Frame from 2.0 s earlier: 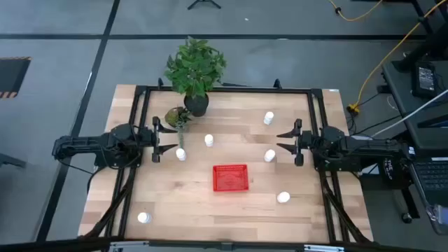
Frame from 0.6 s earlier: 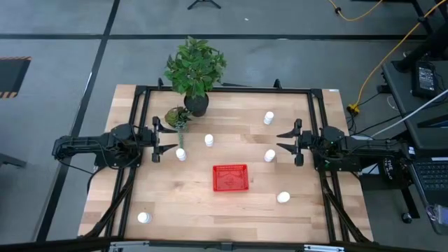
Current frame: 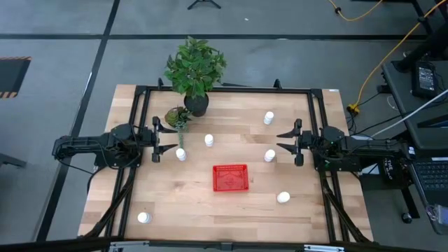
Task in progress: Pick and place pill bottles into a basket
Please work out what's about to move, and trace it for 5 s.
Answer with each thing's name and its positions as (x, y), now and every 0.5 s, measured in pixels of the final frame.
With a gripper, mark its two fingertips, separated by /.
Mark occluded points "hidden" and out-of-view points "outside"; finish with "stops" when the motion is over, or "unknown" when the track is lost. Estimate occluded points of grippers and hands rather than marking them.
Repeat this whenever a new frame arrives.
white pill bottle: (269, 118) (269, 118) (269, 118) (269, 118) (269, 118) (269, 118) (269, 118) (269, 118) hidden (251, 131) (244, 147)
robot's left gripper: (178, 132)/(178, 144) (178, 132)/(178, 144) (175, 129)/(175, 140) (170, 119)/(169, 129) (165, 108)/(168, 116) (168, 112)/(172, 119) (172, 116)/(175, 124) stops
robot's right gripper: (277, 144)/(277, 137) (278, 143)/(278, 136) (283, 135)/(282, 128) (313, 113)/(309, 109) (290, 110)/(291, 106) (276, 106)/(284, 98) (264, 117)/(275, 109) (262, 121)/(272, 112) (267, 121)/(272, 117) (255, 129)/(258, 125) (246, 152)/(247, 145)

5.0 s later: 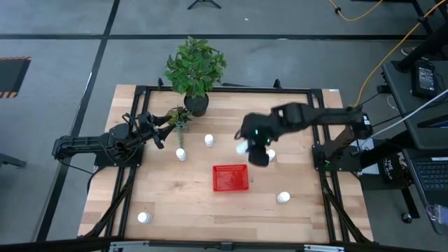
white pill bottle: (244, 147) hidden hidden hidden hidden hidden hidden (239, 169) stops
robot's right gripper: (246, 152)/(247, 145) (237, 175)/(239, 167) (240, 178)/(241, 171) (238, 175)/(239, 168) (238, 175)/(240, 166) (238, 175)/(241, 164) (245, 162)/(249, 149) (263, 151)/(270, 138) (268, 155)/(279, 143) (266, 161)/(276, 148) (266, 162)/(272, 155)

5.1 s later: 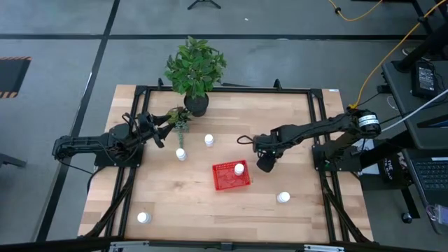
white pill bottle: hidden (245, 145) (236, 152) hidden hidden hidden hidden (227, 172) hidden (227, 172) (227, 172)
robot's right gripper: (267, 161)/(271, 157) (251, 153)/(254, 148) (244, 157)/(247, 151) (233, 168)/(234, 162) (233, 173)/(234, 166) (234, 175)/(234, 169) (234, 175)/(235, 169) (234, 177)/(235, 167) (229, 164)/(231, 153) (246, 157)/(249, 144) (289, 185)/(294, 172)

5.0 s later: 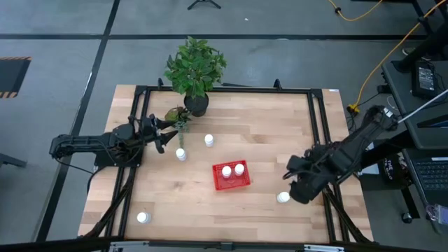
white pill bottle: (283, 197) (283, 197) hidden hidden hidden hidden hidden hidden (239, 178) hidden hidden
robot's right gripper: (289, 187)/(295, 174) (285, 196)/(295, 182) (280, 203)/(292, 190) (279, 206)/(288, 195) (280, 204)/(284, 198) (262, 180)/(263, 172) (241, 172)/(241, 164) (240, 182)/(241, 175) (240, 183)/(242, 176) stops

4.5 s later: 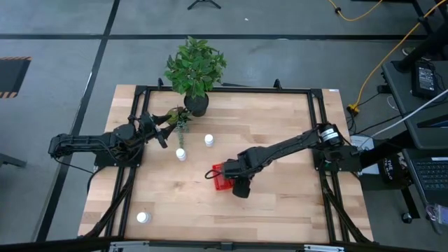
robot's right gripper: (241, 184)/(243, 177) (241, 186)/(244, 176) (245, 188)/(249, 177) (221, 172)/(225, 159) (208, 135)/(213, 122) (210, 143)/(213, 127) (206, 147)/(208, 132) (206, 146)/(207, 134) (206, 145)/(206, 140) (208, 147)/(209, 140) (217, 162)/(217, 155)

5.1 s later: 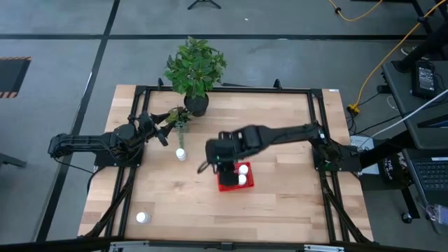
robot's right gripper: (218, 168)/(218, 160) (217, 181)/(217, 173) (221, 187)/(222, 180) (219, 190)/(219, 183) (218, 193)/(220, 181) (217, 172)/(218, 158) (252, 127)/(254, 114) (282, 150)/(280, 139) (284, 154)/(281, 146) stops

